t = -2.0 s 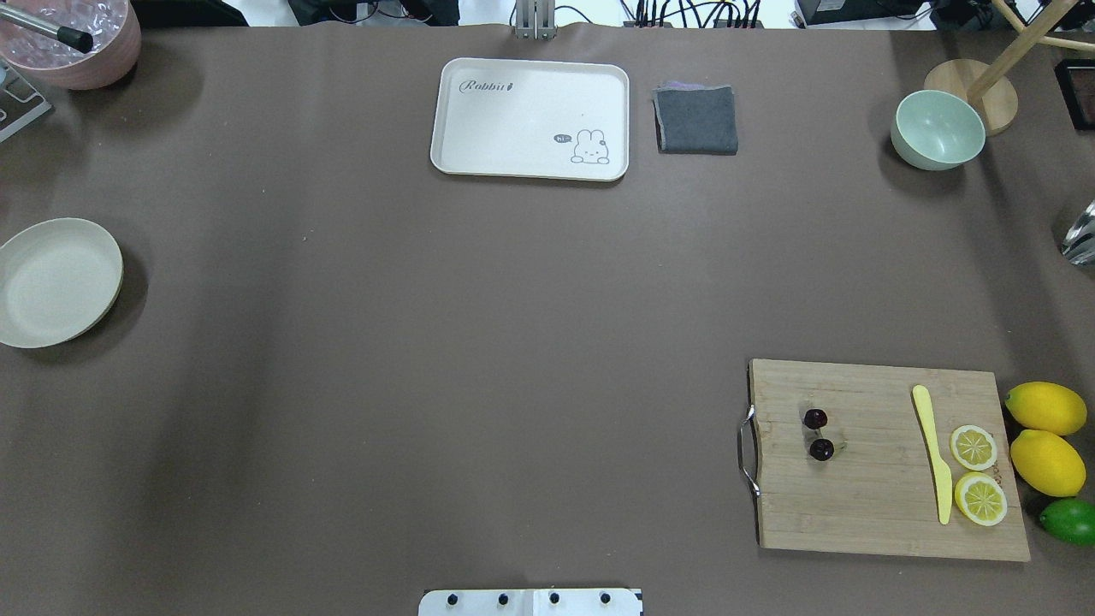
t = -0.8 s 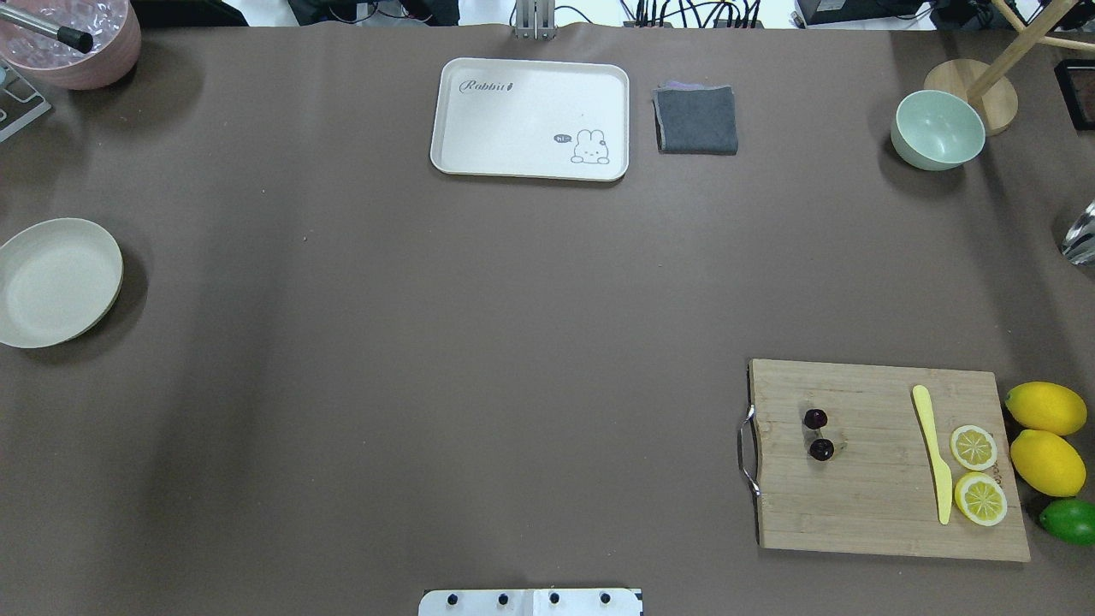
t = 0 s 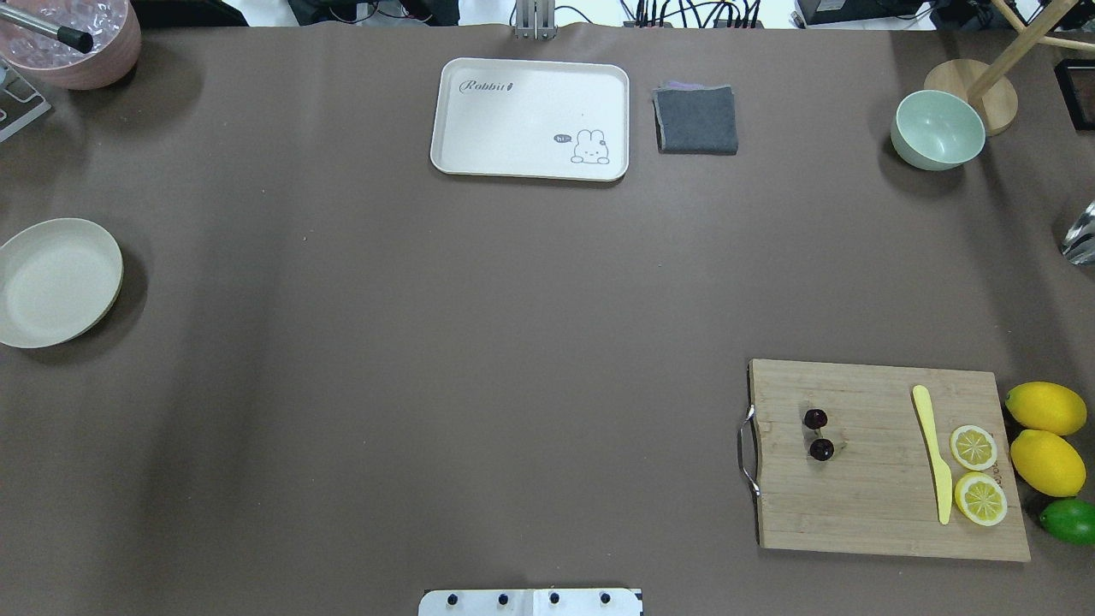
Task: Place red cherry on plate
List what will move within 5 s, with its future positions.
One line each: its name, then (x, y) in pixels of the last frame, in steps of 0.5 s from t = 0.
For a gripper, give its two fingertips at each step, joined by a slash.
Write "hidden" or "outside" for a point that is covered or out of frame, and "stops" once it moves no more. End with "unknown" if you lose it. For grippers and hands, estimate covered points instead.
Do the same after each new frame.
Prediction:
round cream plate: (51, 284) (51, 284) (51, 284) (51, 284) (51, 284) (54, 285) (60, 266) (69, 208) (140, 170) (317, 189) (451, 243)
robot's left gripper: outside outside outside outside outside outside/(25, 287) outside outside (57, 165)/(60, 164) (270, 202)/(273, 201) (422, 284)/(424, 283)

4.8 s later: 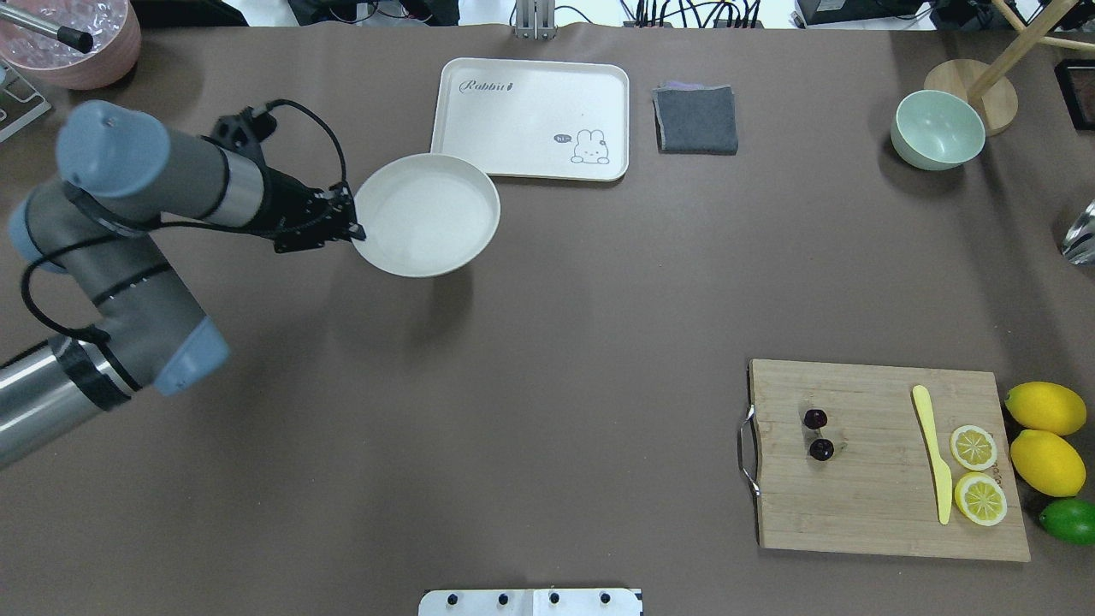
round cream plate: (424, 216) (496, 289) (525, 320) stops
pair of dark red cherries: (819, 435) (819, 435) (819, 435) (819, 435) (819, 435) (819, 435) (819, 435) (819, 435) (815, 427) (803, 407) (664, 350)
robot's left gripper: (380, 250)/(383, 248) (454, 326)/(457, 325) (447, 339)/(478, 322) (362, 271)/(418, 247) (273, 211)/(332, 196) (259, 217)/(318, 206) (255, 216)/(314, 206) (253, 215)/(312, 204) (249, 217)/(309, 206) (235, 210)/(295, 202) (154, 188)/(215, 187)
robot's right gripper: outside outside outside (1031, 190)/outside (886, 279)/(950, 284) (833, 355)/(894, 355) (800, 407)/(859, 400) (795, 421)/(850, 412) (809, 419)/(823, 416) (797, 391)/(812, 390) (649, 330)/(664, 329)

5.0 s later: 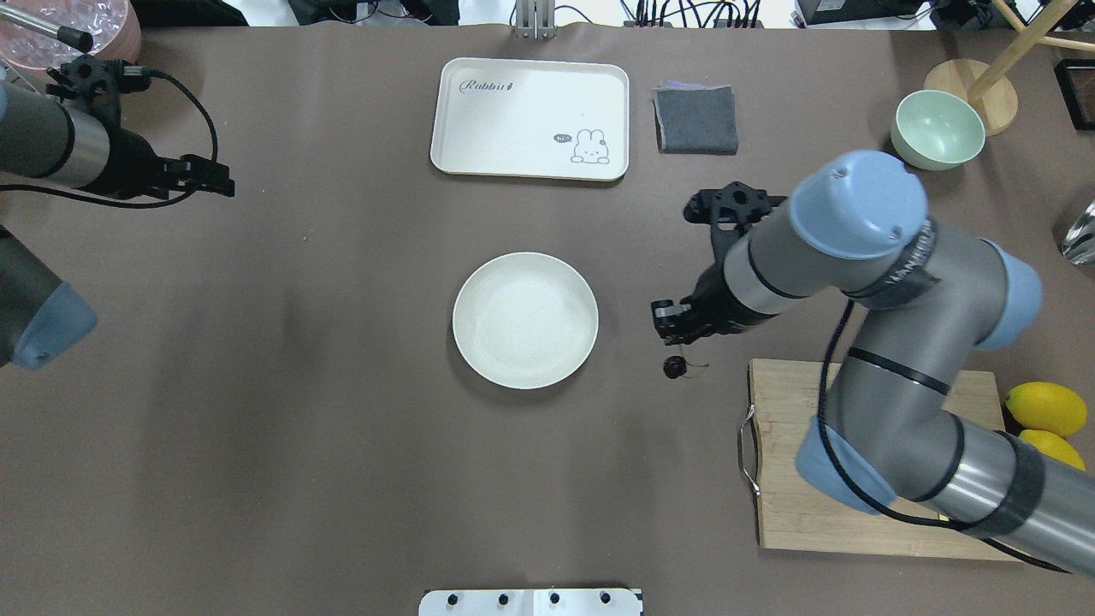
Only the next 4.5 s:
pair of dark red cherries: (672, 351) (581, 342) (532, 345) (517, 348) stops
robot's left gripper: (164, 191)/(226, 189) (68, 165)/(131, 168) (46, 162)/(110, 165) (26, 162)/(91, 163) outside/(25, 165) outside outside outside outside outside
robot's right gripper: (664, 335)/(680, 334) (558, 314)/(573, 312) (530, 333)/(544, 331) (498, 318)/(544, 315) (593, 256)/(656, 252) (836, 212)/(901, 196) outside outside outside outside

